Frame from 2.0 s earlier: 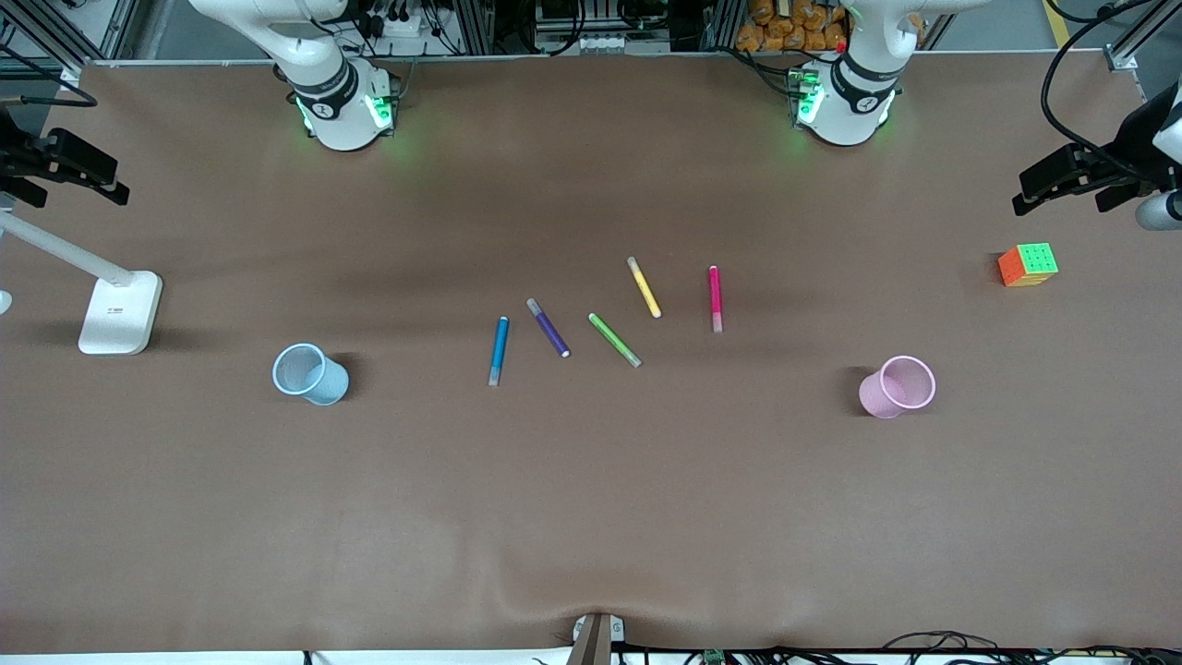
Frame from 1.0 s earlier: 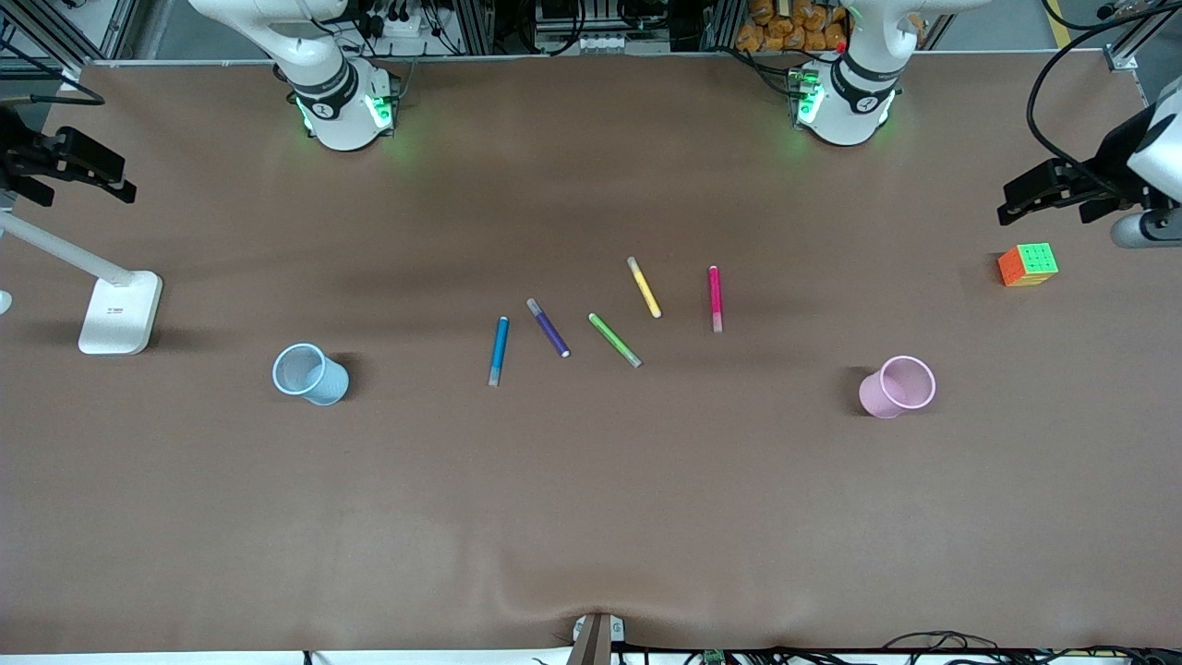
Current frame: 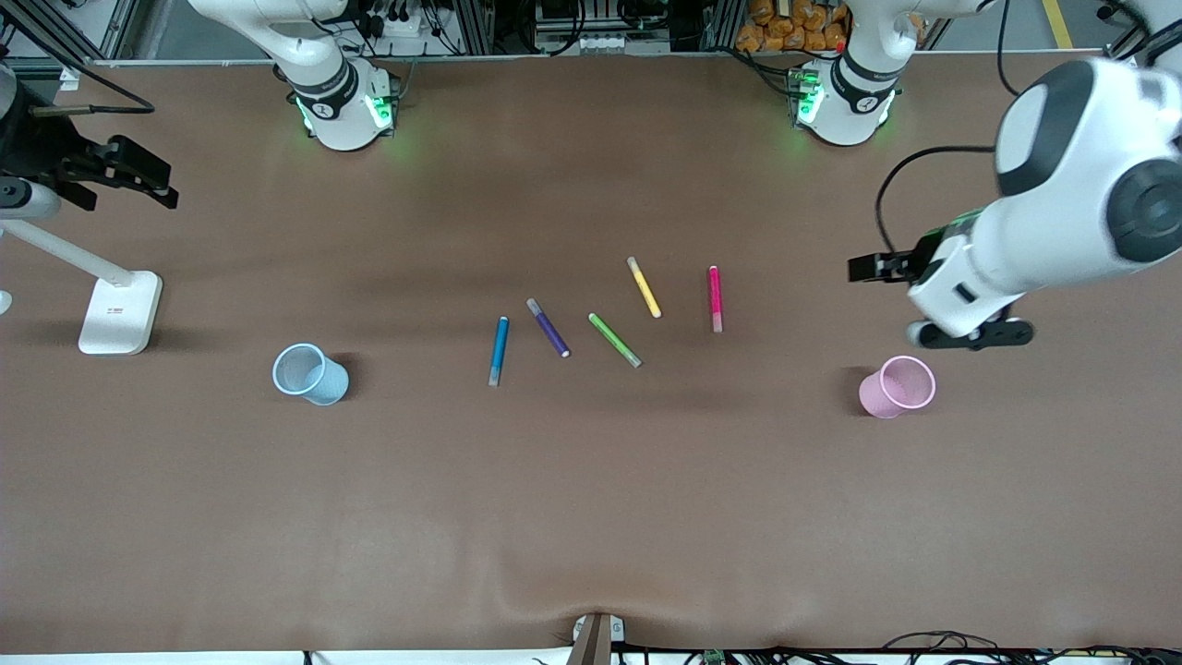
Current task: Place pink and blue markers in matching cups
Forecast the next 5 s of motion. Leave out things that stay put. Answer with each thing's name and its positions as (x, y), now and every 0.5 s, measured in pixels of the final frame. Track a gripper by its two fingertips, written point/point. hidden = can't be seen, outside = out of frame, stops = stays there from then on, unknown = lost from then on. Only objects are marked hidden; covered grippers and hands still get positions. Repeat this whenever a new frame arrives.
robot's left gripper: (855, 278)/(919, 276) (815, 302)/(876, 301) (809, 308)/(868, 307) (774, 312)/(830, 312) (756, 313)/(812, 315) (752, 309)/(807, 311) (742, 314)/(795, 315) (724, 324)/(775, 322) (713, 324)/(762, 321) (711, 318)/(752, 315) (705, 310)/(740, 306)
robot's right gripper: (98, 204)/(174, 202) (126, 213)/(200, 212) (165, 227)/(236, 226) (210, 251)/(279, 247) (240, 270)/(307, 263) (256, 285)/(322, 278) (282, 298)/(346, 289) (312, 320)/(373, 309) (338, 335)/(397, 323) (364, 342)/(419, 331) (381, 352)/(434, 342)

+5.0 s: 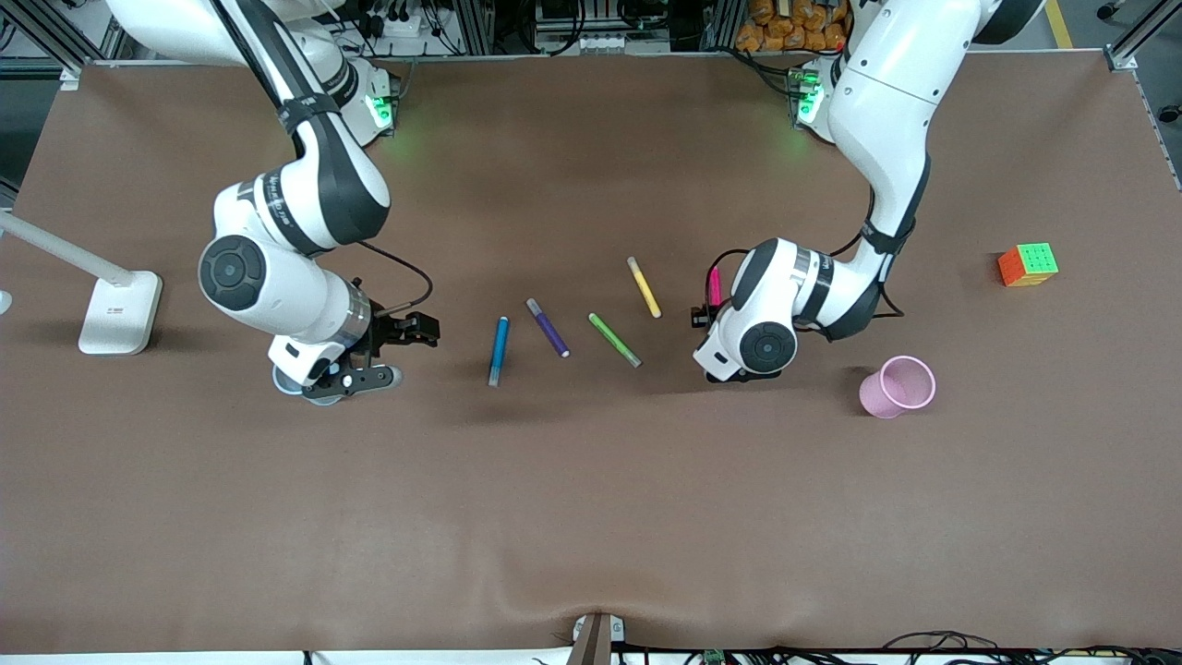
pink marker: (715, 299) (715, 299) (716, 299) (714, 305) (744, 319) (802, 334) (861, 349) (891, 363) (909, 378) (928, 393) (926, 394)
blue marker: (499, 351) (499, 351) (499, 351) (499, 351) (499, 351) (499, 351) (499, 351) (491, 355) (481, 360) (471, 365) hidden
robot's left gripper: (705, 311)/(740, 307) (703, 311)/(735, 308) (710, 310)/(726, 309) (708, 311)/(716, 310) (729, 334)/(738, 332) (795, 359)/(804, 355) (877, 374)/(887, 370) (913, 379)/(923, 374) (956, 393)/(965, 387) (952, 411)/(960, 404) (948, 410)/(955, 403)
robot's right gripper: (380, 351)/(433, 341) (414, 371)/(465, 360) (436, 380)/(485, 370) (461, 363)/(509, 361) (463, 362)/(511, 362) (465, 366)/(512, 369) (473, 365)/(519, 367) (480, 369)/(515, 370) (491, 373)/(499, 373) (472, 393)/(481, 391) (439, 392)/(448, 389)

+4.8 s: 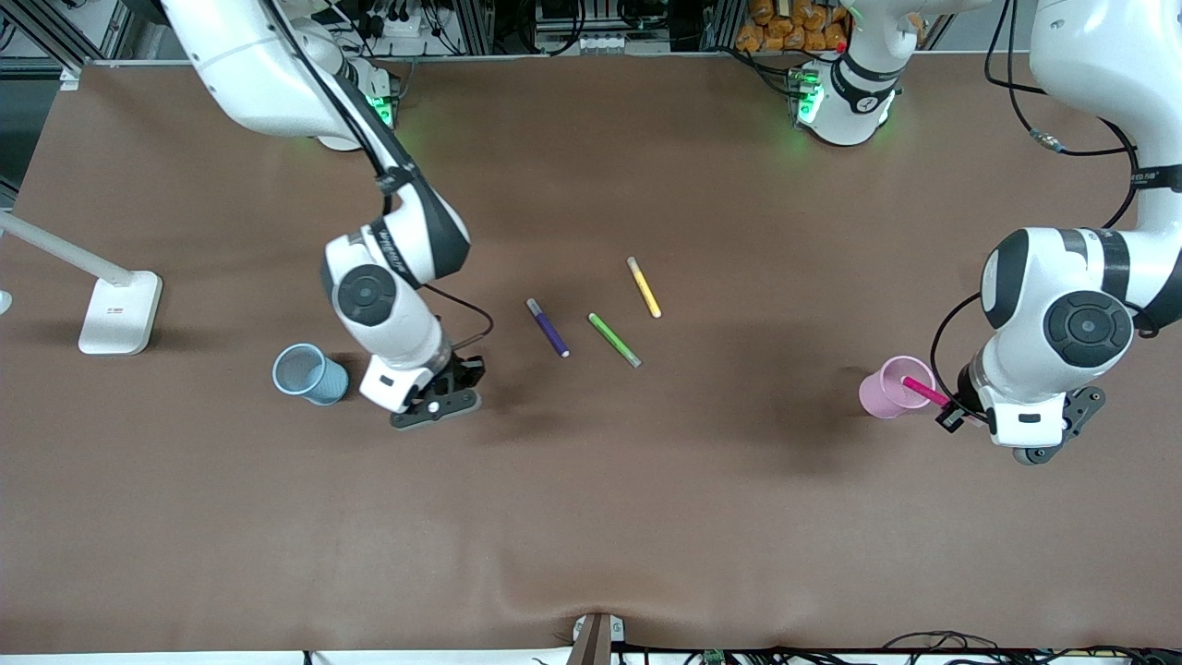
blue marker: hidden (412, 364) hidden (343, 386) (315, 383) (306, 375) stops
robot's left gripper: (952, 412)/(959, 404) (939, 408)/(945, 401) (928, 405)/(934, 398) (920, 410)/(936, 392) (909, 425)/(946, 385) (917, 422)/(957, 381) (918, 413)/(959, 371) (925, 405)/(970, 364) (964, 375)/(1017, 339) (977, 337)/(1038, 307) (981, 301)/(1049, 283)
robot's right gripper: (454, 396)/(463, 393) (430, 392)/(439, 388) (389, 398)/(398, 392) (357, 403)/(364, 394) (331, 396)/(337, 387) (320, 383)/(324, 373) (324, 367)/(325, 356) (323, 356)/(323, 347) (313, 353)/(312, 339) (284, 382)/(287, 328) (263, 383)/(272, 323)

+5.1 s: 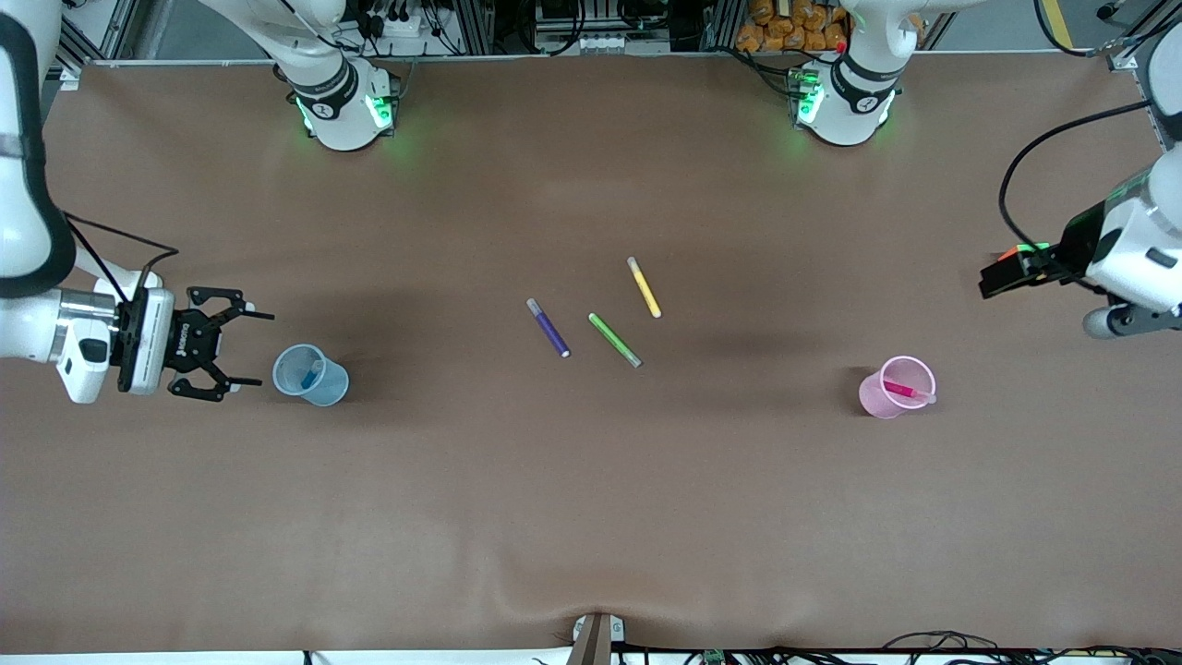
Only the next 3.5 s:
robot's left gripper: (989, 294)/(1060, 280) (1007, 255)/(1084, 243) (1009, 236)/(1086, 225) (1008, 212)/(1087, 203) (1005, 205)/(1084, 197) (1005, 208)/(1083, 200) stops
robot's right gripper: (261, 378)/(272, 318) (223, 356)/(250, 299) (172, 324)/(226, 279) (120, 295)/(189, 270) (83, 251)/(153, 246) (86, 221)/(154, 223) (46, 195)/(122, 198) (55, 209)/(129, 213)

